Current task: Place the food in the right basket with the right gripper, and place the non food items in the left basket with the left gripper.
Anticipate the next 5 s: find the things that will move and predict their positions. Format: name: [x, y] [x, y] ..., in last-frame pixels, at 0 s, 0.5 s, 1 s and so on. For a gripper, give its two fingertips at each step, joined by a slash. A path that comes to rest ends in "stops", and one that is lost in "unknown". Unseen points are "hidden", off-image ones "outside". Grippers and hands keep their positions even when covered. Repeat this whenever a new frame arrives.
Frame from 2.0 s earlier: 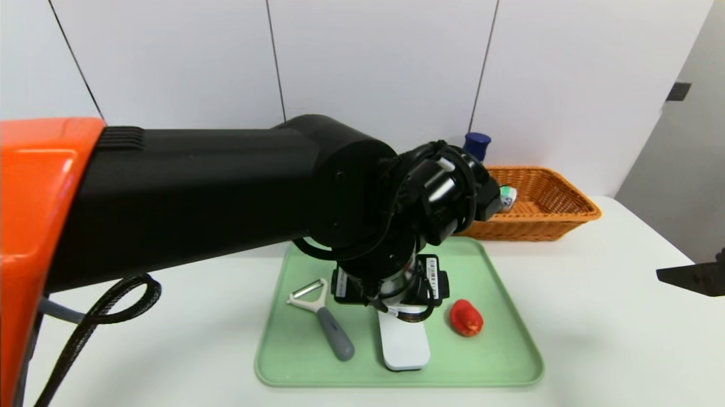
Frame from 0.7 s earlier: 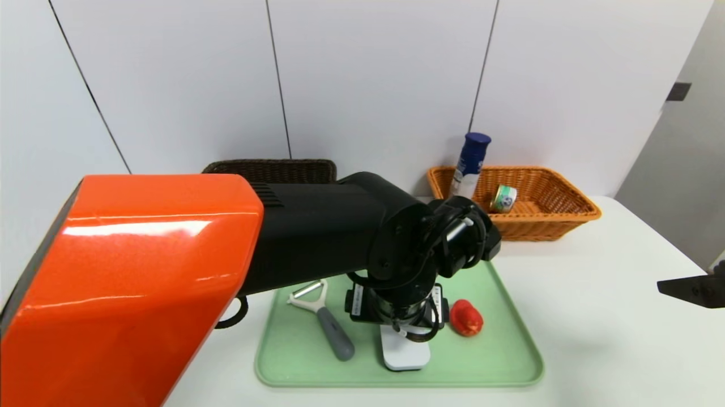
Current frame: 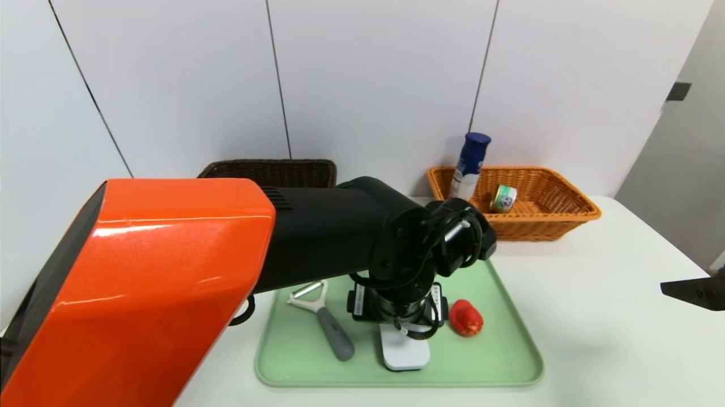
white rectangular box: [402, 335] [401, 334] [396, 330] [390, 310] [383, 282] [304, 194] [250, 156] [236, 165] [230, 174] [235, 186] [239, 198]
robot's left gripper: [366, 309]/[428, 314] [373, 313]/[421, 317] [378, 312]/[413, 315] [377, 296]/[415, 299] [368, 257]/[408, 262] [292, 173]/[328, 174] [232, 141]/[262, 140] [220, 156]/[247, 155] [223, 174]/[247, 173] [227, 183]/[250, 182] [228, 187]/[253, 186]

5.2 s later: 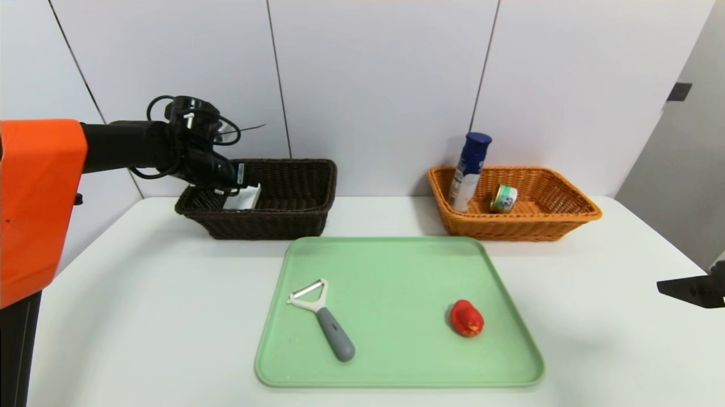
robot's left gripper: [226, 185]/[256, 184] [216, 165]/[257, 161] [227, 202]/[286, 181] [247, 255]/[319, 228] [280, 294]/[351, 271] [291, 315]/[358, 293] [301, 330]/[367, 307] [310, 328]/[372, 304] [302, 330]/[363, 305] [299, 333]/[360, 309] [298, 334]/[358, 310]
robot's right gripper: [675, 293]/outside [675, 294]/outside [673, 297]/outside [676, 302]/outside [656, 288]/outside [653, 293]/outside [654, 302]/outside stops

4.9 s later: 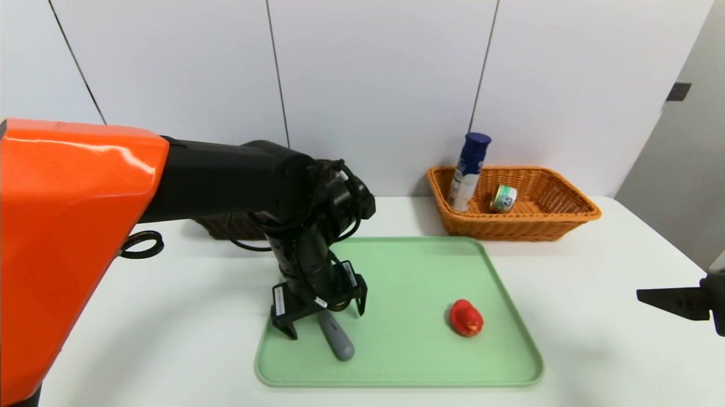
peeler with gray handle: [323, 318] [323, 318] [323, 318] [323, 318] [323, 318] [324, 322] [337, 296] [353, 261] [369, 226] [301, 161] [280, 158]
robot's left gripper: [297, 334]/[358, 310] [296, 336]/[357, 314] [294, 336]/[355, 316] [294, 336]/[355, 317] [309, 332]/[341, 322] [322, 328]/[330, 325] [322, 315]/[330, 312] [349, 309]/[359, 306] [365, 239]/[375, 238] [296, 164]/[304, 164] [274, 163]/[280, 163]

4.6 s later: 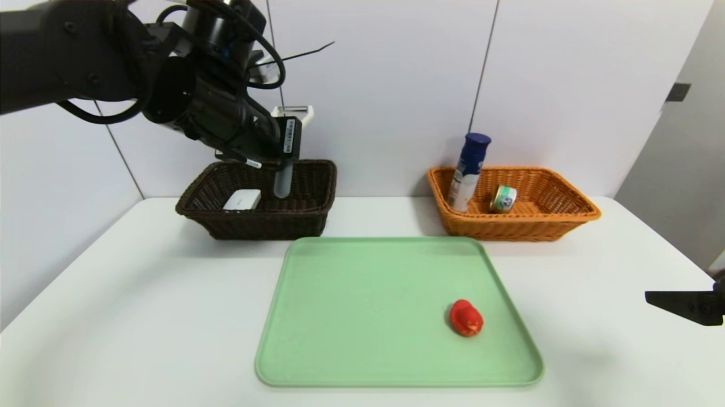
peeler with gray handle: [288, 148] [279, 161] [271, 174] [275, 189] [281, 200] [281, 200] hidden hidden hidden [281, 200] [281, 200]
robot's left gripper: [288, 157]/[295, 157] [274, 164]/[280, 164] [270, 180]/[276, 180] [271, 193]/[281, 193] [254, 176]/[286, 177] [275, 175]/[317, 177] [311, 214]/[356, 227] [360, 242]/[403, 277] [396, 277]/[441, 331] [426, 295]/[472, 354] [440, 300]/[485, 356]

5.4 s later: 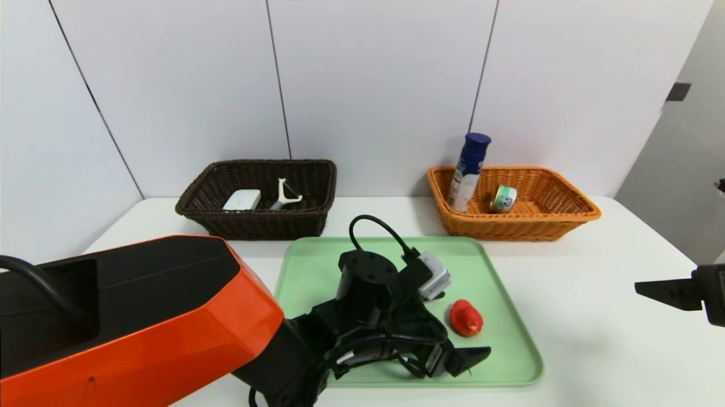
small red pepper-like toy: [466, 318] [466, 318] [465, 317] [463, 311] [466, 291] [446, 232] [370, 149] [303, 142] [282, 161] [273, 175] [269, 188]
robot's left gripper: [444, 298]/[489, 350] [449, 295]/[492, 345] [451, 297]/[489, 341] [461, 306]/[479, 326] [463, 291]/[481, 309] [454, 240]/[473, 254] [365, 150]/[382, 155] [296, 146]/[311, 147] [275, 168]/[289, 168] [267, 176]/[281, 177] [261, 180]/[286, 180]
robot's right gripper: [652, 293]/outside [648, 292]/outside [644, 293]/[724, 285] [642, 291]/[721, 283] [642, 291]/[722, 283] [644, 290]/[723, 282] [641, 288]/[720, 280] [640, 288]/[718, 279] [639, 288]/[718, 279] stops

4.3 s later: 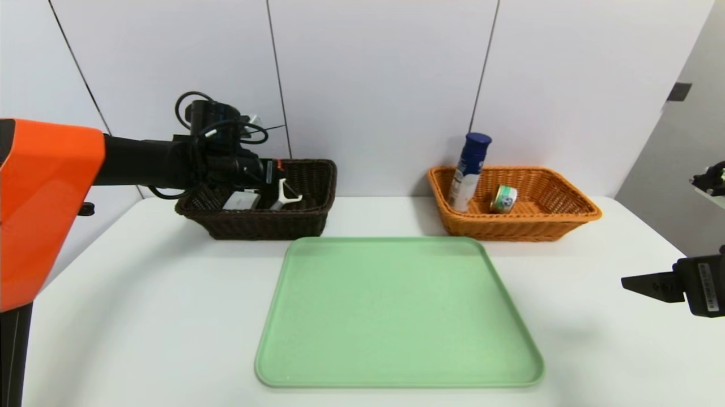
small red pepper-like toy: [275, 168] [271, 182] [266, 195] [263, 206] stops
robot's left gripper: [270, 173]/[284, 174] [264, 179]/[283, 179] [257, 172]/[287, 173] [208, 163]/[254, 167] [113, 240]/[178, 254] outside/[83, 302] outside/[22, 398] outside outside outside outside
robot's right gripper: [637, 288]/[715, 278] [634, 286]/[713, 276] [637, 285]/[716, 276] [613, 274]/[684, 264] [560, 210]/[618, 193] [633, 221]/[707, 199] [721, 300]/outside outside outside stops

